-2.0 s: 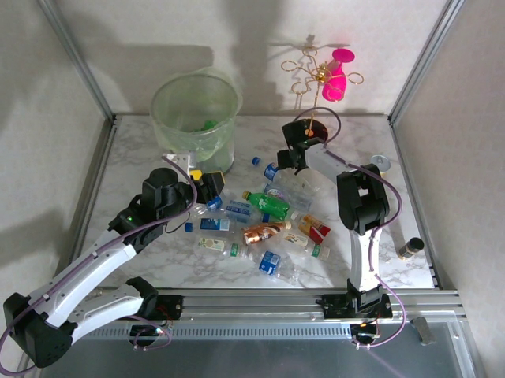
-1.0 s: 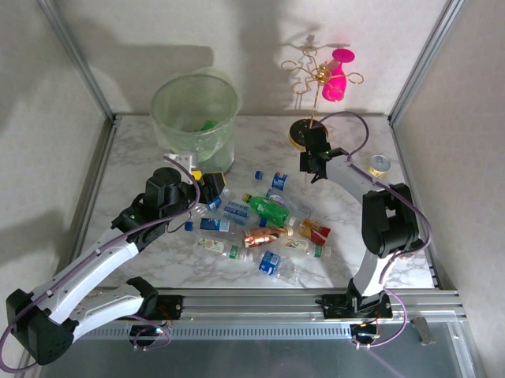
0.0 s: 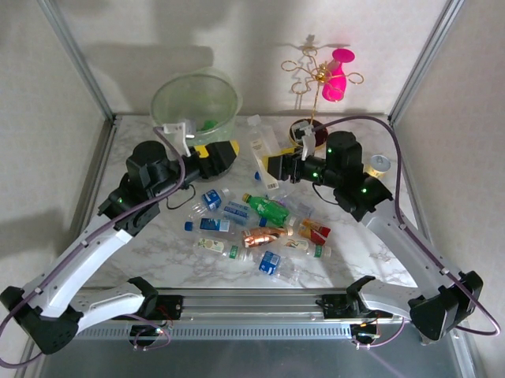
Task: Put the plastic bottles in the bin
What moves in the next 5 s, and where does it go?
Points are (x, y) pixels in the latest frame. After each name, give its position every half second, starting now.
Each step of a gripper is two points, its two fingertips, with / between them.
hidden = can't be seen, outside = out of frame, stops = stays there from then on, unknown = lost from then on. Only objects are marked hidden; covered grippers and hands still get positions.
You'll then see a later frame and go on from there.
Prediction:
clear bottle with white label: (266, 156) (253, 158) (249, 158) (249, 158) (249, 157) (251, 156) (247, 152) (231, 138) (211, 120) (192, 101) (194, 116)
robot's left gripper: (219, 146)/(237, 144) (240, 148)/(259, 142) (242, 149)/(258, 143) (245, 148)/(262, 142) (242, 146)/(262, 140) (241, 144)/(259, 140) (245, 144)/(256, 142) (210, 117)/(221, 111) (160, 70)/(170, 58) (176, 89)/(187, 79) (188, 118)/(202, 109)
robot's right gripper: (264, 160)/(273, 156) (251, 164)/(262, 159) (244, 167)/(257, 161) (247, 166)/(259, 160) (246, 165)/(259, 159) (247, 165)/(260, 159) (244, 167)/(266, 157) (251, 166)/(279, 153) (257, 163)/(286, 149) (263, 161)/(295, 149) (271, 161)/(304, 150)

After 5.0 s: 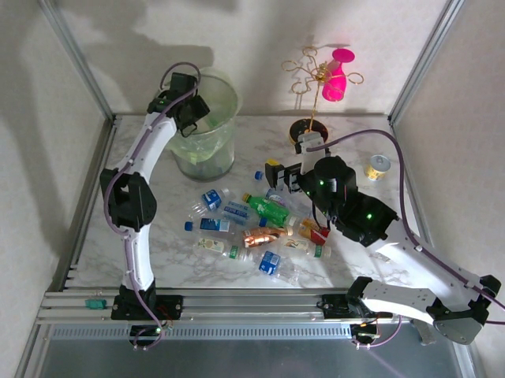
clear bottle with white label: (194, 116) (198, 132) stops
clear bottle with green band: (223, 249) (223, 249) (223, 249) (223, 249) (223, 249) (223, 249) (222, 249) (220, 249) (218, 238) (227, 200) (236, 186)
robot's left gripper: (188, 118)/(202, 109) (181, 107)/(200, 93) (182, 111)/(205, 98) (172, 160)/(197, 153) (163, 167)/(189, 159) (148, 174)/(174, 164) (148, 175)/(173, 165) (148, 175)/(174, 165) (148, 172)/(174, 161) (175, 157)/(198, 149) (212, 158)/(228, 159)
robot's right gripper: (271, 161)/(304, 150) (274, 160)/(308, 150) (274, 167)/(306, 161) (284, 187)/(311, 187) (240, 250)/(260, 232) (220, 260)/(233, 239) (219, 264)/(231, 243) (219, 261)/(227, 246) (217, 250)/(226, 236) (221, 210)/(233, 197) (226, 195)/(240, 183)

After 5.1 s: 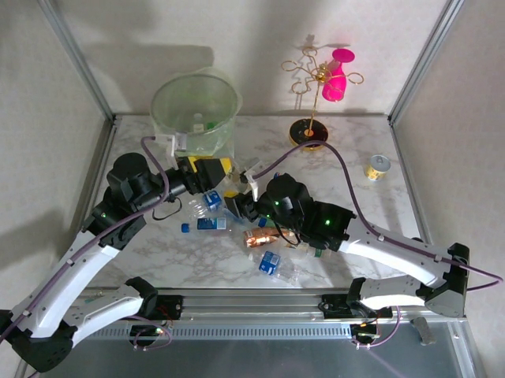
clear bottle with green band: (238, 185) (240, 181) (239, 178) (224, 153) (189, 101) (193, 101) (198, 111) (204, 120) stops
robot's left gripper: (215, 158)/(229, 160) (225, 162)/(237, 165) (229, 162)/(242, 166) (216, 136)/(230, 136) (174, 95)/(185, 84) (180, 93)/(191, 81) (192, 113)/(202, 103) (189, 118)/(206, 100) (176, 106)/(192, 85) (146, 150)/(162, 129) (145, 162)/(163, 142)
robot's right gripper: (227, 193)/(241, 182) (228, 190)/(243, 179) (228, 190)/(243, 178) (236, 186)/(261, 170) (251, 187)/(277, 172) (260, 189)/(287, 175) (257, 190)/(285, 176) (255, 191)/(282, 176) (248, 192)/(275, 177) (236, 228)/(255, 211) (253, 263)/(272, 246)

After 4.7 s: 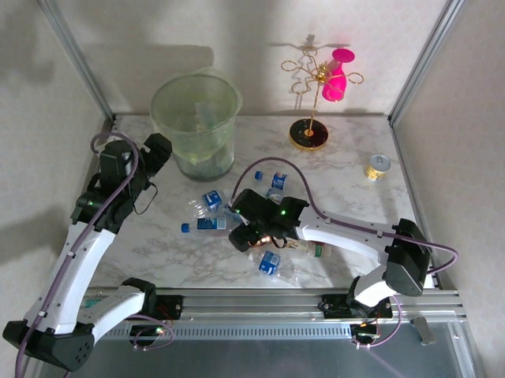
blue-label bottle with white cap: (276, 266) (276, 268) (276, 270) (271, 264) (274, 217) (275, 182) (270, 174) (273, 177) (267, 169) (236, 141) (204, 114)
clear bottle with green band: (304, 246) hidden (307, 263) stops
robot's left gripper: (146, 160)/(163, 140) (145, 161)/(163, 141) (145, 161)/(164, 142) (146, 161)/(165, 142) (185, 153)/(205, 147) (247, 180)/(261, 195) (265, 189)/(275, 205) (270, 189)/(275, 200) (268, 179)/(275, 188) (225, 109)/(238, 105) (200, 108)/(209, 97)
robot's right gripper: (237, 239)/(256, 222) (260, 274)/(278, 256) (262, 277)/(276, 262) (259, 270)/(272, 257) (257, 202)/(272, 194) (262, 172)/(273, 166) (257, 174)/(264, 166) (260, 175)/(265, 168) (276, 157)/(295, 151) (297, 154)/(324, 152) (298, 158)/(326, 158)

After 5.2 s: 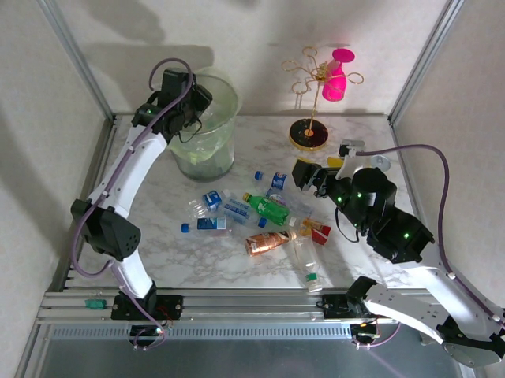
blue-label bottle with white cap: (192, 102) (192, 107) (192, 111) (190, 131) hidden (189, 142) stops
clear bottle with green band: (307, 263) (307, 263) (307, 263) (307, 263) (307, 263) (307, 263) (305, 261) (303, 250) (297, 207) (288, 173) (282, 165)
robot's left gripper: (196, 108)/(205, 97) (190, 125)/(199, 114) (184, 132)/(202, 112) (180, 117)/(199, 97) (188, 132)/(209, 124) (202, 148)/(220, 146) (208, 148)/(225, 147) (212, 151)/(229, 151) (236, 161)/(253, 166) (265, 182)/(283, 195) (271, 173)/(292, 184)
robot's right gripper: (298, 159)/(327, 159) (291, 166)/(319, 167) (288, 168)/(316, 169) (288, 168)/(316, 169) (284, 209)/(310, 209) (291, 242)/(316, 242) (294, 249)/(313, 248) (292, 236)/(308, 236) (291, 183)/(306, 186) (286, 153)/(299, 158) (279, 150)/(291, 155)

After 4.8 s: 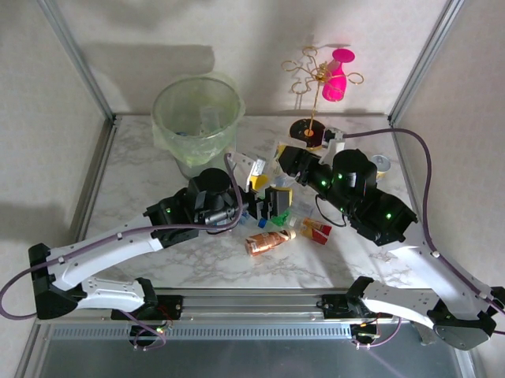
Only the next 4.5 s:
clear bottle with green band: (283, 165) (280, 165) (280, 165) (239, 123) (196, 93) (191, 99) (198, 110) (204, 120) (198, 127) (194, 132)
robot's left gripper: (269, 178)/(291, 190) (274, 171)/(289, 179) (277, 171)/(290, 178) (235, 130)/(249, 127) (200, 100)/(211, 90) (193, 108)/(201, 97) (201, 121)/(208, 110) (200, 122)/(213, 101) (186, 107)/(199, 89) (198, 123)/(206, 117)
robot's right gripper: (282, 150)/(294, 155) (280, 149)/(292, 153) (276, 147)/(295, 154) (304, 141)/(327, 150) (306, 145)/(331, 153) (300, 155)/(326, 162) (298, 157)/(324, 164) (298, 158)/(324, 165) (294, 161)/(321, 166) (278, 173)/(304, 175)

